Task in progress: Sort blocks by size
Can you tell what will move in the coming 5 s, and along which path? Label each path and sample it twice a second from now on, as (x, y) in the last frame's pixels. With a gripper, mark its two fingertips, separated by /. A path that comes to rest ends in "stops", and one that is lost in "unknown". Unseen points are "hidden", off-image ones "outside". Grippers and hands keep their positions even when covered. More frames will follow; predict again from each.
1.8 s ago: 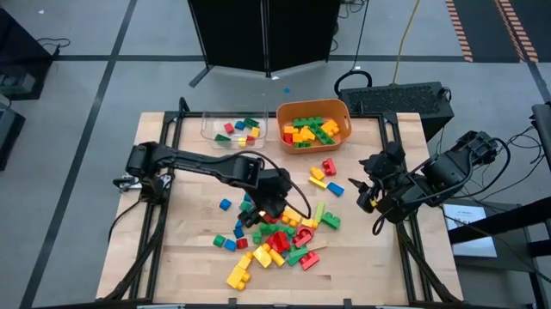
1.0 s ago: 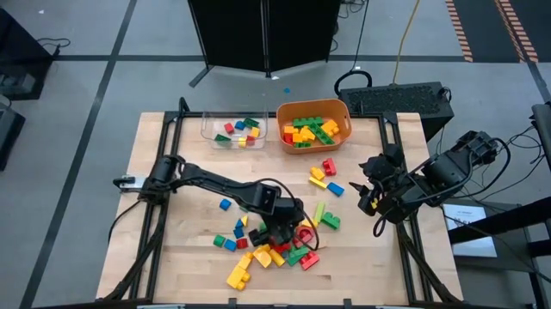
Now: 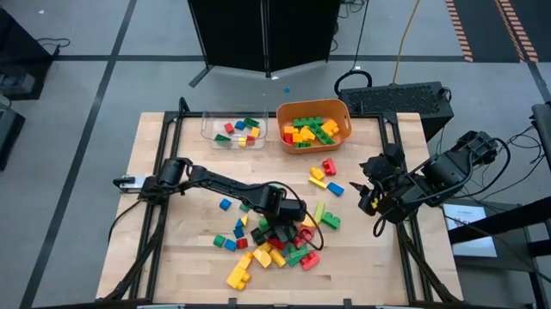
large red toy brick: (279, 238) (288, 182) (294, 115) (292, 117) stops
robot's left gripper: (287, 233)/(280, 238) (299, 177)/(294, 185) (294, 111)/(296, 119) (292, 115)/(294, 129) (312, 120)/(314, 138) (323, 157)/(324, 173) (331, 183)/(327, 198) (324, 177)/(322, 192) (322, 181)/(320, 194) (318, 188)/(317, 192) (329, 172)/(329, 175)

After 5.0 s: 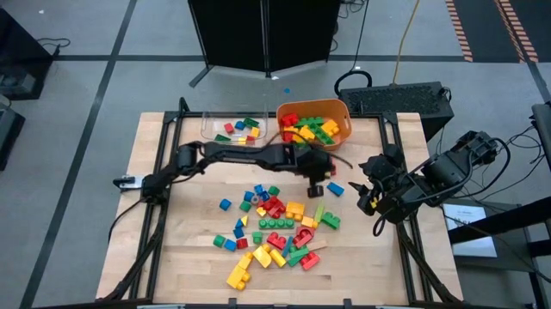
robot's left gripper: (329, 172)/(329, 175) (319, 115)/(320, 116) (310, 113)/(316, 122) (326, 142)/(324, 157) (315, 154)/(313, 168) (311, 153)/(310, 166) (310, 154)/(309, 167) (306, 156)/(305, 168) (307, 163)/(306, 169) (312, 167)/(312, 174) (320, 123)/(323, 130)

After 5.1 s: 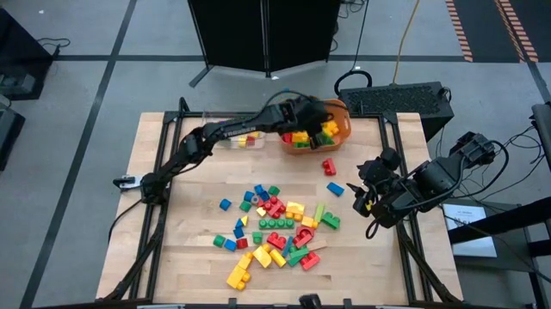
short yellow toy brick: hidden hidden hidden hidden (310, 128) (310, 132) (308, 139) stops
short red toy brick: (329, 167) (329, 167) (329, 167) hidden hidden hidden (316, 196) (316, 198) (316, 198) hidden hidden
robot's left gripper: (318, 118)/(321, 124) (311, 111)/(317, 123) (337, 147)/(335, 162) (342, 153)/(344, 167) (338, 155)/(342, 168) (326, 172)/(331, 185) (327, 180)/(330, 193) (317, 169)/(326, 181) (319, 182)/(328, 193) (317, 191)/(327, 202) (315, 197)/(323, 206)

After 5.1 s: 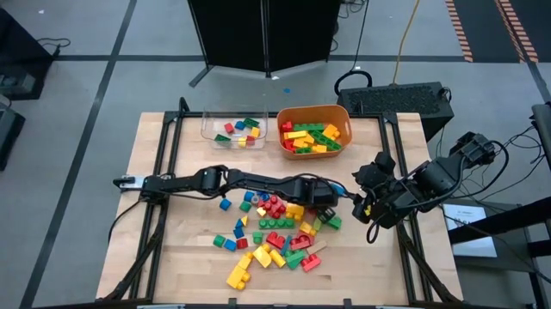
short red toy brick: hidden (313, 198) hidden hidden (313, 141) stops
blue rectangular block: (337, 190) (337, 190) (337, 190) (337, 190) (337, 190) (337, 190) (333, 189) (324, 187) (274, 174) (260, 171) (260, 171)
robot's left gripper: (315, 198)/(322, 205) (318, 193)/(322, 198) (325, 130)/(330, 136) (316, 116)/(324, 125) (326, 125)/(330, 141) (280, 106)/(286, 125) (244, 91)/(252, 111) (233, 99)/(240, 119) (230, 103)/(237, 122) (235, 135)/(243, 153) (267, 175)/(259, 190)
robot's right gripper: (345, 191)/(353, 175) (345, 191)/(353, 174) (344, 188)/(352, 172) (344, 188)/(352, 172) (350, 180)/(361, 166) (354, 193)/(364, 192) (351, 189)/(352, 189) (342, 192)/(342, 192) (303, 174)/(303, 174) (310, 143)/(310, 143) (346, 131)/(346, 131)

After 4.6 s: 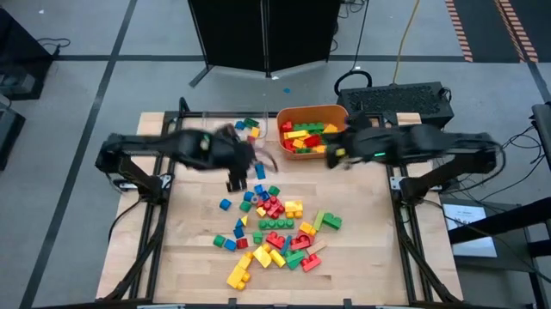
blue rectangular block: (260, 171) (260, 171) (260, 171) (260, 171) hidden hidden hidden hidden hidden (269, 155) (254, 128)
robot's left gripper: (245, 147)/(249, 166) (270, 170)/(262, 185) (263, 157)/(260, 172) (254, 153)/(265, 163) (253, 154)/(268, 157) (254, 165)/(268, 166) (252, 167)/(266, 165) (253, 172)/(264, 171) (261, 175)/(267, 175) (269, 163)/(276, 163) (248, 124)/(254, 127)
robot's right gripper: (322, 135)/(322, 135) (344, 135)/(344, 135) (339, 145)/(339, 145) (339, 146)/(339, 146) (339, 149)/(339, 148) (339, 153)/(339, 152) stops

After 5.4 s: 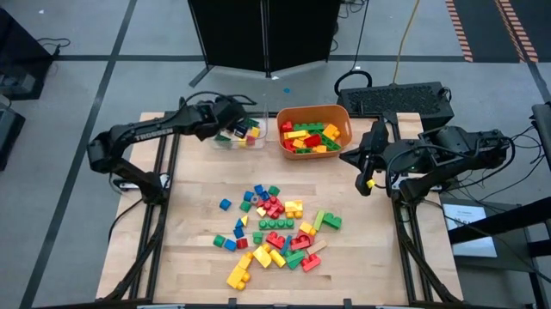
robot's left gripper: (227, 114)/(233, 117) (219, 118)/(227, 123) (221, 117)/(231, 127) (253, 147)/(255, 162) (260, 188)/(257, 202) (254, 192)/(252, 206) (258, 197)/(257, 210) (258, 198)/(258, 206) (258, 199)/(258, 205) (258, 194)/(259, 201) (245, 125)/(250, 132)

